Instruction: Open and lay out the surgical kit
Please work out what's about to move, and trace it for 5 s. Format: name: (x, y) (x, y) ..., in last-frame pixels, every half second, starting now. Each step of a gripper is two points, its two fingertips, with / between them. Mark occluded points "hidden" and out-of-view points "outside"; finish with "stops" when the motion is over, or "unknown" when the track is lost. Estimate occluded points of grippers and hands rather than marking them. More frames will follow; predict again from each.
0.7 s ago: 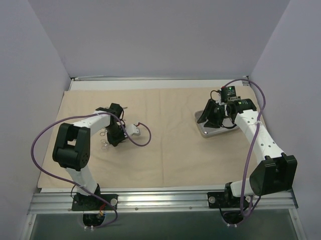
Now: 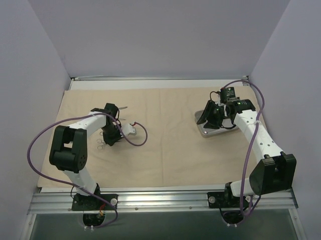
robot's left gripper: (112, 145)/(112, 145) (113, 145)/(113, 146) (113, 145)/(113, 146) (112, 140)/(114, 153) (109, 139)/(114, 153) (101, 121)/(115, 130) (101, 120)/(118, 118) (97, 119)/(113, 113) (98, 120)/(113, 113) (96, 119)/(112, 112) (102, 125)/(117, 119)
robot's right gripper: (198, 123)/(203, 126) (198, 123)/(202, 125) (198, 123)/(203, 125) (198, 123)/(203, 125) (197, 123)/(202, 126) (186, 124)/(187, 125) (146, 139)/(146, 139) (138, 157)/(138, 157) (137, 160)/(137, 160) (139, 158)/(139, 158) (145, 130)/(161, 125)

